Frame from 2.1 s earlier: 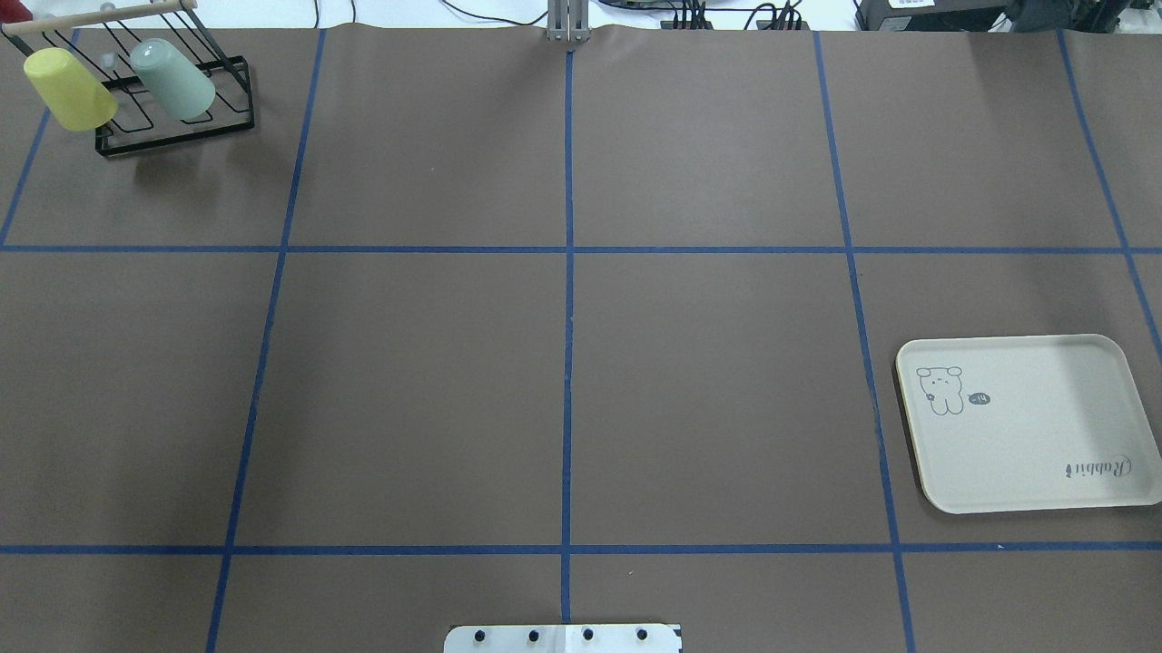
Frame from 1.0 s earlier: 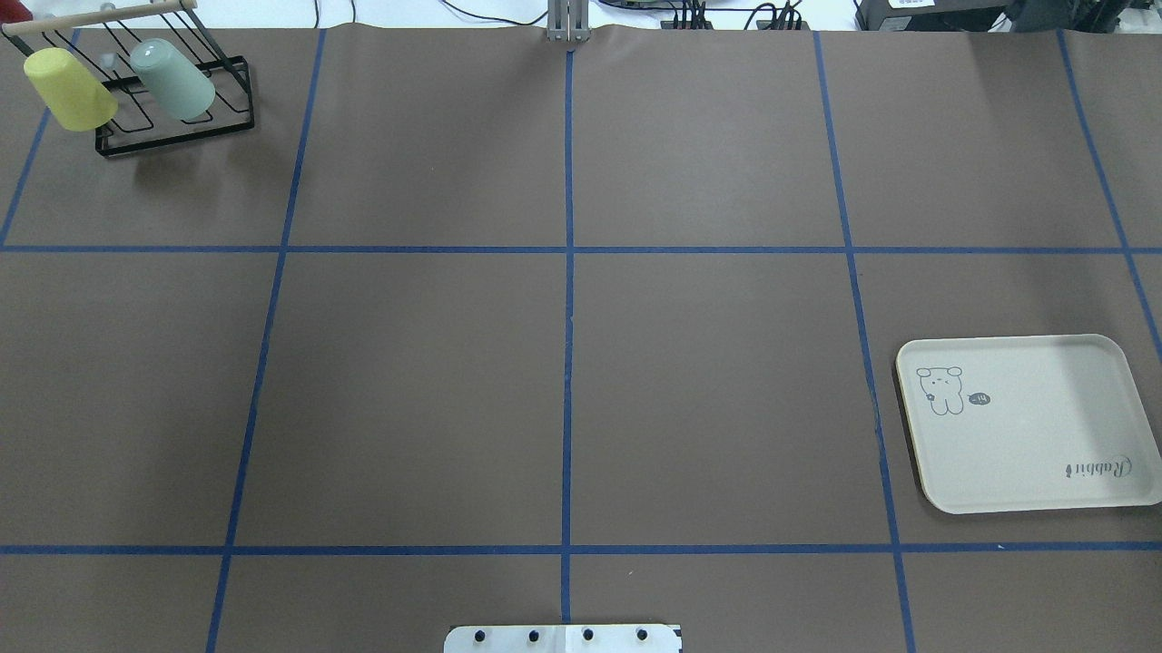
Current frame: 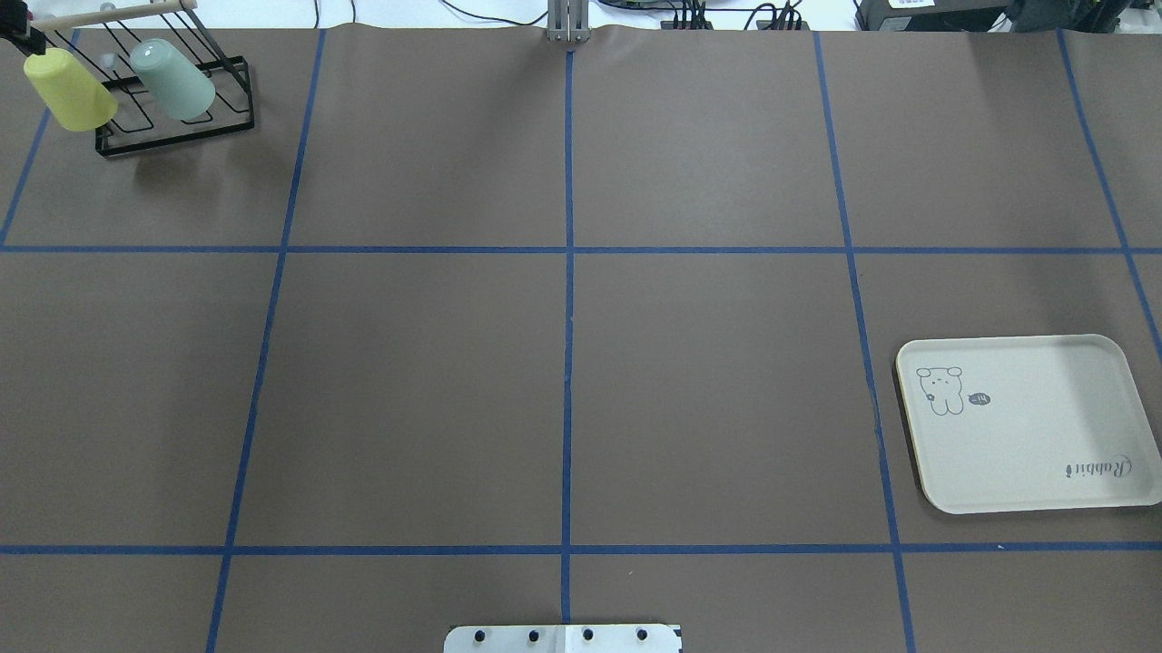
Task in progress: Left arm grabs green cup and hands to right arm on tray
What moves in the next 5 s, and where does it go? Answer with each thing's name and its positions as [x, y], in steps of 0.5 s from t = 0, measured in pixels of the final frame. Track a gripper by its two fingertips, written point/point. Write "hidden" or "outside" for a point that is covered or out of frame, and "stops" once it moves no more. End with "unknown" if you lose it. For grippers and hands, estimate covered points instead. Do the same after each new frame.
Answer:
robot's left gripper: outside/[44, 48] [44, 45]/[122, 30] [82, 59]/[154, 36] [112, 74]/[182, 49] [132, 79]/[199, 56] [129, 84]/[197, 62] [136, 85]/[202, 64] [130, 86]/[196, 65] [122, 78]/[189, 58] stops

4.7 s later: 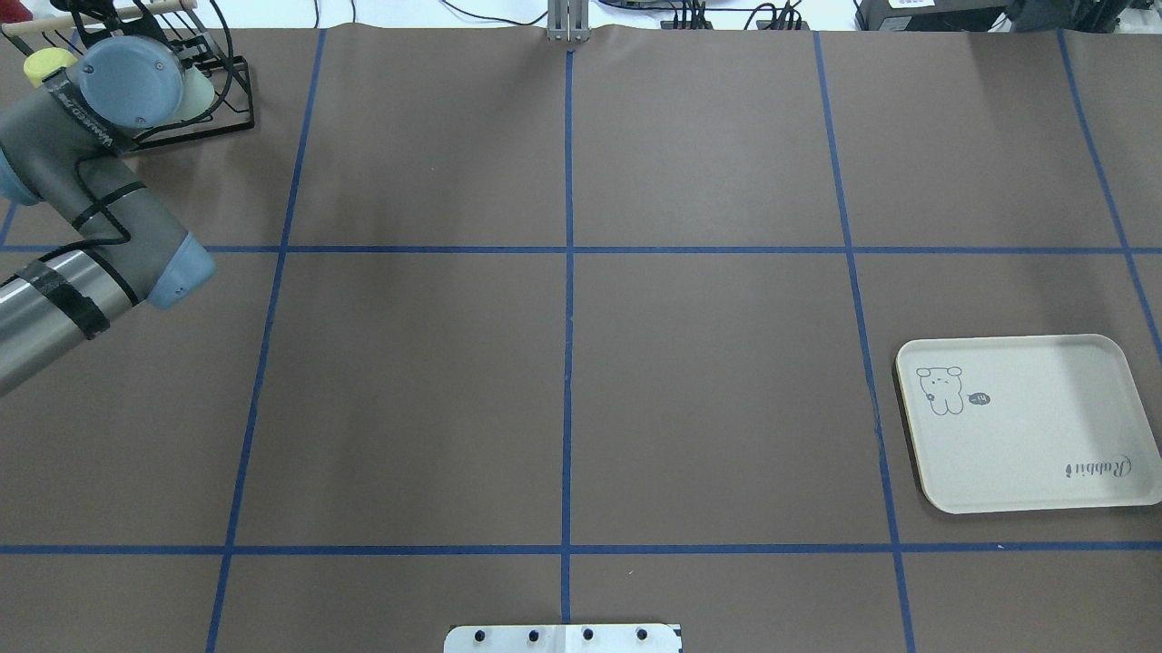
pale green cup: [172, 80] [174, 79] [174, 73] [172, 57] [158, 39] hidden hidden [153, 0] [210, 3] [282, 7] [340, 16]
robot's left gripper: [124, 71]/[190, 50] [126, 71]/[192, 50] [134, 65]/[183, 49] [133, 40]/[179, 24] [119, 17]/[166, 0] outside outside outside outside [250, 4]/outside outside

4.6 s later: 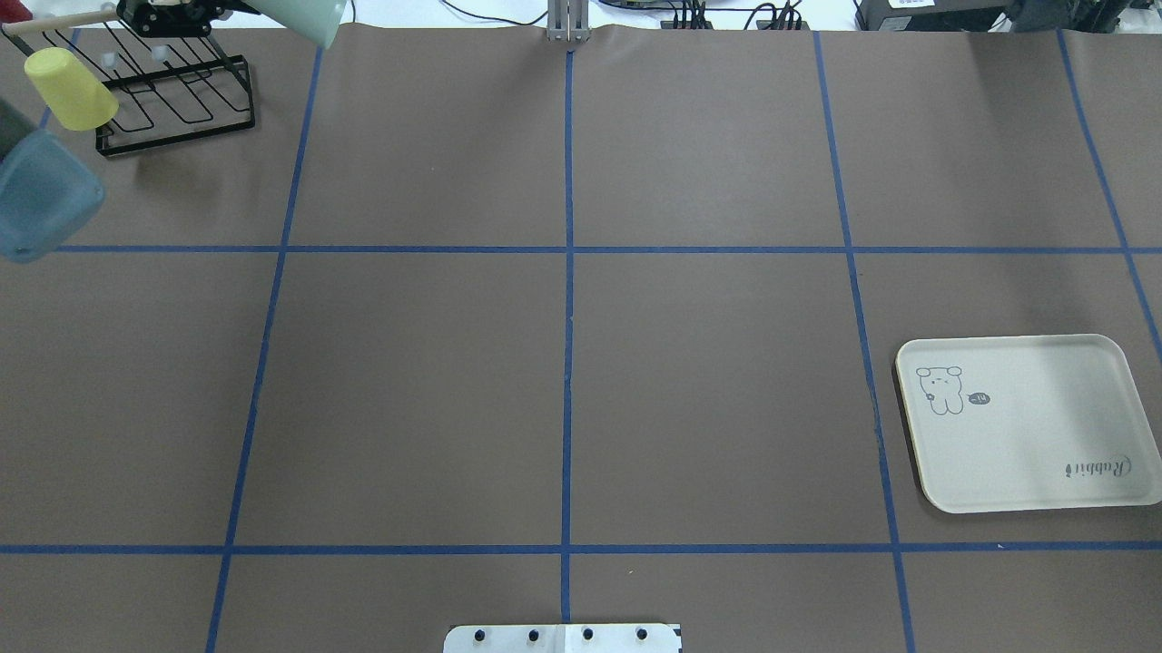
pale green cup: [296, 7] [350, 18] [404, 29] [450, 46] [457, 72] [460, 78] [483, 107] [507, 141] [520, 162] [530, 180] [541, 197]
robot's left gripper: [260, 1]/outside outside outside [428, 55]/outside [432, 84]/[436, 22] [435, 88]/[439, 27] [459, 116]/[462, 57] [486, 155]/[487, 97] [499, 174]/[498, 116] [513, 194]/[514, 139] [519, 208]/[521, 155]
robot's right gripper: outside outside [1156, 148]/outside [1144, 119]/outside [1065, 64]/[1113, 73] [908, 82]/[958, 104] [797, 126]/[837, 156] [757, 127]/[781, 174] [699, 152]/[711, 211] [673, 186]/[680, 243] [663, 187]/[670, 242]

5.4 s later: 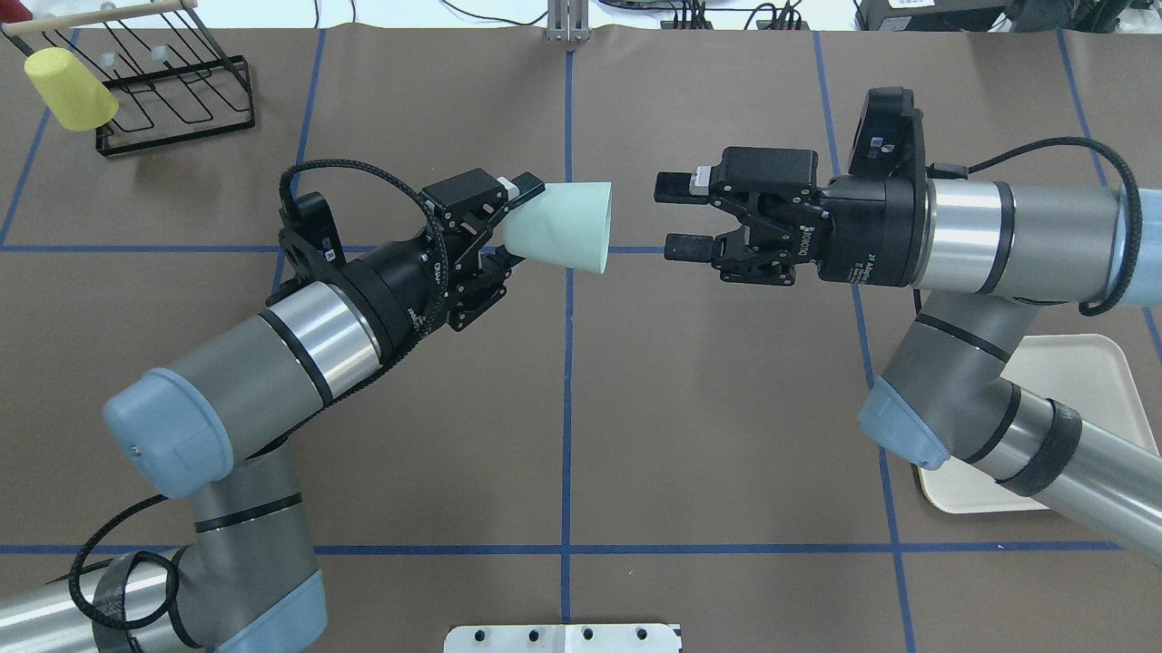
pale green cup: [557, 225] [580, 257] [607, 279] [619, 285] [624, 285] [626, 281] [626, 280] [626, 278] [628, 274] stops
robot's left gripper: [536, 233]/[538, 182] [557, 266]/[562, 218] [580, 289]/[585, 241] [593, 297]/[598, 251] [593, 299]/[599, 252] [595, 297]/[600, 250] [594, 296]/[598, 248] [594, 296]/[598, 248] [594, 296]/[598, 248] [590, 302]/[595, 246] [584, 308]/[590, 242]
robot's right gripper: [654, 189]/[663, 244] [649, 191]/[658, 244] [640, 197]/[651, 248] [632, 204]/[644, 254] [628, 210]/[639, 255] [627, 216]/[636, 251] [627, 219]/[635, 249] [626, 225]/[632, 245] [627, 228]/[631, 242] stops

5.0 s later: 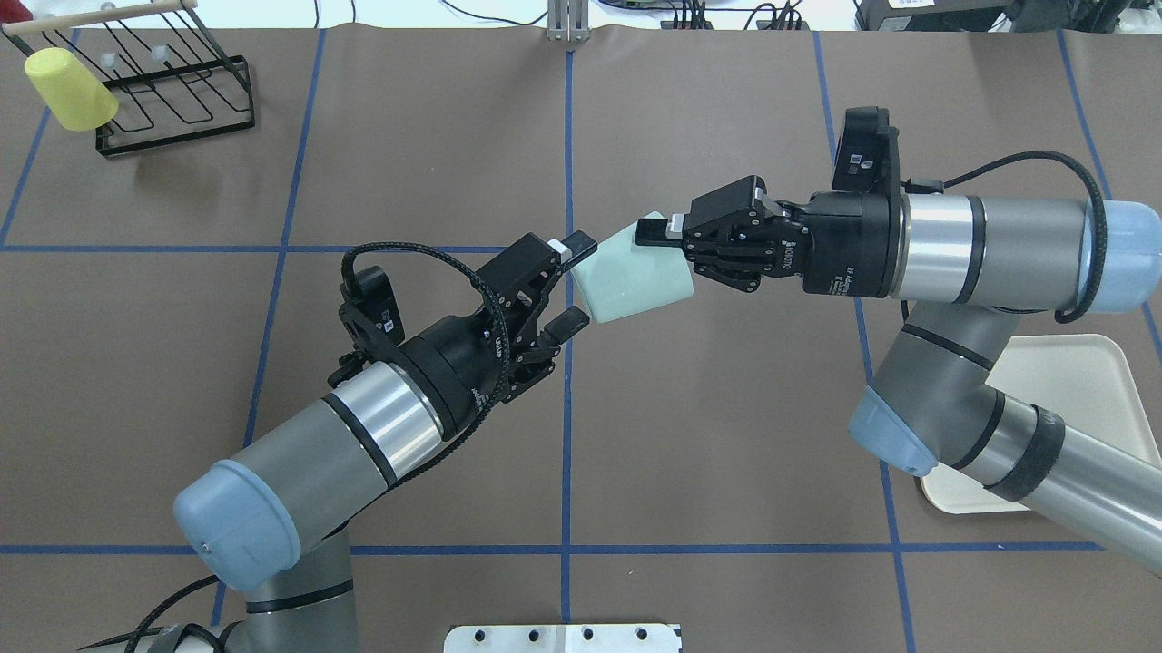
pale green cup: [634, 270] [720, 205] [828, 150] [923, 127] [979, 161] [1029, 234] [1060, 296] [1071, 335] [1070, 363] [1063, 384] [1057, 404]
robot's left gripper: [584, 308]/[590, 242] [580, 302]/[589, 237] [567, 294]/[599, 248] [530, 258]/[591, 235] [475, 200]/[549, 186] [434, 167]/[509, 156] [419, 159]/[494, 149] [418, 158]/[492, 148] [402, 148]/[477, 139] [355, 122]/[432, 118] [330, 111]/[407, 109]
robot's right gripper: [636, 233]/[637, 237] [707, 179]/[708, 182] [834, 110]/[836, 111] [917, 100]/[919, 100] [957, 136]/[960, 136] [999, 234]/[1002, 233] [1026, 305]/[1029, 304] [1053, 337]/[1056, 336] [1033, 368]/[1036, 366] [1031, 391]/[1034, 390] [1027, 404]/[1031, 402]

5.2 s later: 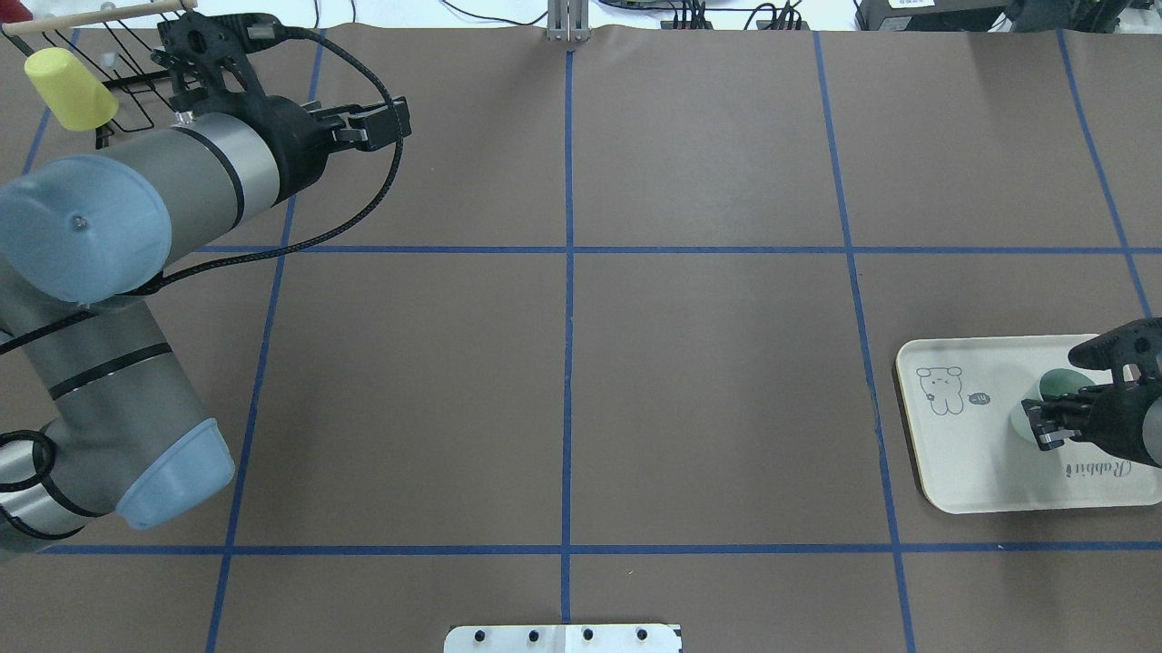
robot's left gripper: [325, 110]/[402, 108] [306, 101]/[384, 99] [258, 69]/[337, 71] [150, 35]/[236, 55] outside/[50, 25] outside outside outside outside outside outside
robot's right gripper: [1024, 407]/[1033, 403] [1007, 412]/[1048, 394] [1035, 398]/[1097, 375] [1129, 355]/outside outside outside outside outside outside stops

